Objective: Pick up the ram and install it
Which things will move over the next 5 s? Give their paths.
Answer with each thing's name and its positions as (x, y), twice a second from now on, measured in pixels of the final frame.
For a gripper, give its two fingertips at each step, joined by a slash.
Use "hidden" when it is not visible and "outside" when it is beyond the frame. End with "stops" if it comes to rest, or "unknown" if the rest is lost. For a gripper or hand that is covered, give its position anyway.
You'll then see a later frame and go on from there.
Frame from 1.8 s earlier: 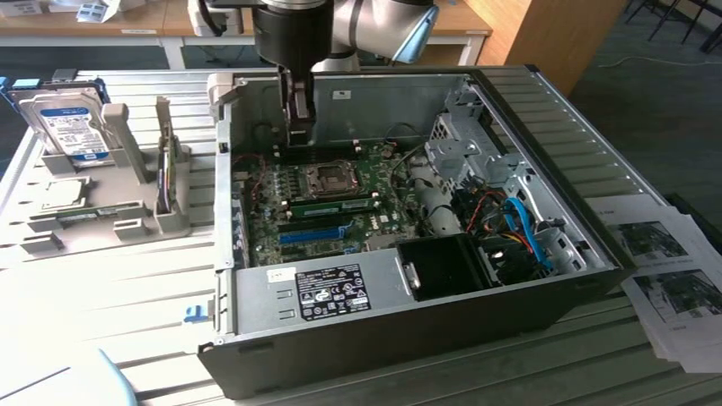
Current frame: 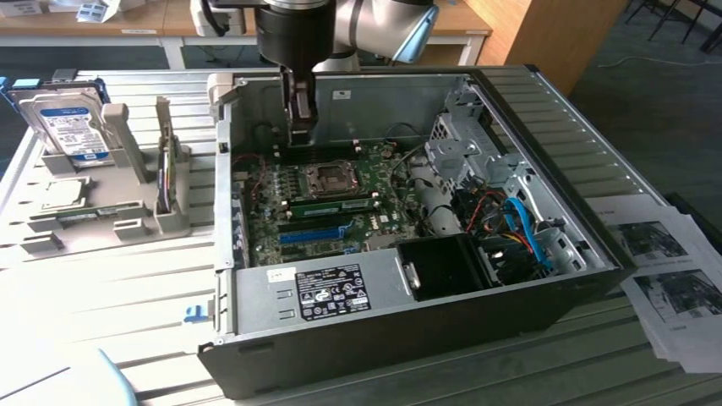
robot gripper: (300, 144)/(300, 142) (308, 144)/(308, 141) (315, 143)/(315, 141) (323, 142)/(323, 140) (332, 141)/(332, 139) stops

